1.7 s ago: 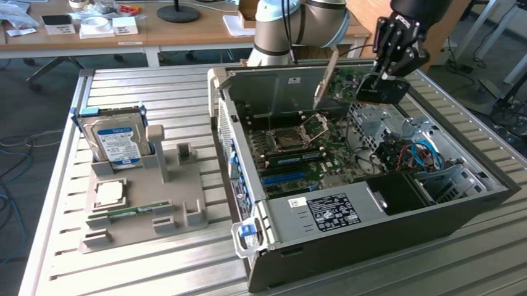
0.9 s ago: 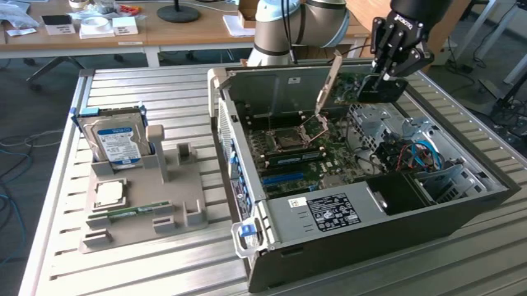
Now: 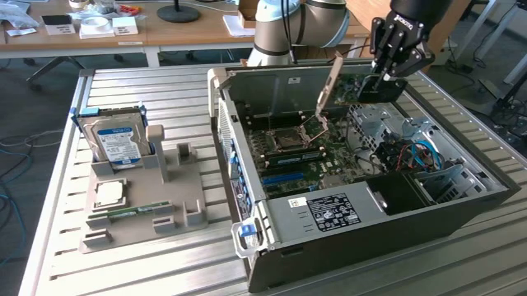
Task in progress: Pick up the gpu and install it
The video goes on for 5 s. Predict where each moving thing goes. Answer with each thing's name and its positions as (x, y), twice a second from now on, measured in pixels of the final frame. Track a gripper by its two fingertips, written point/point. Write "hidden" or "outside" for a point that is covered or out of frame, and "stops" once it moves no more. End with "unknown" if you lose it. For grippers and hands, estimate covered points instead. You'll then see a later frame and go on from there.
green graphics card with black fan: (363, 87) (363, 88) (362, 89) (359, 90) (357, 90) (355, 91) (353, 91) (351, 92) (349, 93) (347, 95) (345, 97)
gripper: (374, 82)/(379, 88) (374, 83)/(379, 89) (374, 84)/(379, 90) (369, 85)/(374, 91) (368, 85)/(373, 91) (366, 86)/(371, 91) (365, 86)/(370, 91) (364, 85)/(368, 91) (361, 87)/(366, 93) (360, 89)/(365, 95) (357, 92)/(362, 98)

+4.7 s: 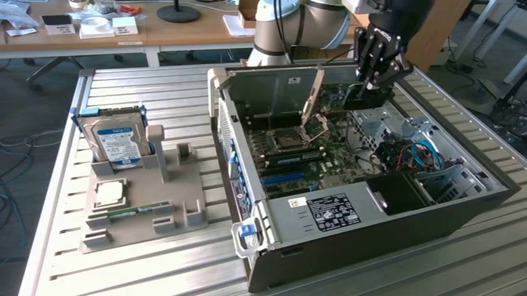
green graphics card with black fan: (347, 95) (344, 98) (342, 102) (339, 104) (337, 107) (335, 109) (334, 112) (332, 114) (330, 116) (329, 118) (327, 120)
gripper: (359, 90)/(364, 96) (356, 94)/(360, 100) (354, 97)/(359, 103) (352, 100)/(357, 106) (349, 103)/(353, 109) (344, 106)/(348, 112) (344, 107)/(348, 113) (343, 109)/(346, 115) (342, 110)/(346, 117) (341, 113)/(345, 119) (339, 115)/(343, 121)

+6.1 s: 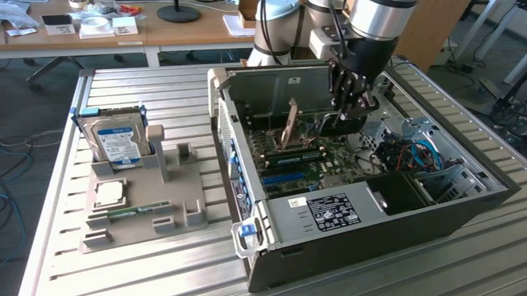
green graphics card with black fan: (324, 124) (323, 125) (322, 127) (321, 129) (319, 131) (318, 132) (317, 134) stops
gripper: (336, 119)/(339, 125) (334, 121)/(338, 127) (333, 123)/(336, 129) (332, 124)/(336, 130) (330, 126)/(334, 132) (329, 127)/(333, 134) (329, 128)/(332, 134) stops

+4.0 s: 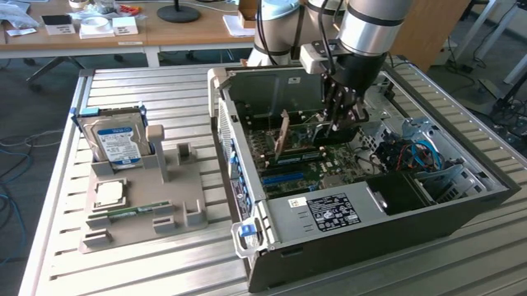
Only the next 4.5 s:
green graphics card with black fan: (317, 134) (315, 135) (314, 135) (310, 137) (309, 137) (308, 138) (308, 138) (307, 140) stops
gripper: (328, 129)/(332, 135) (326, 129)/(329, 136) (325, 130)/(329, 137) (322, 131)/(325, 138) (321, 133)/(324, 139) (321, 133)/(324, 139) (319, 133)/(323, 140) (318, 135)/(322, 142) stops

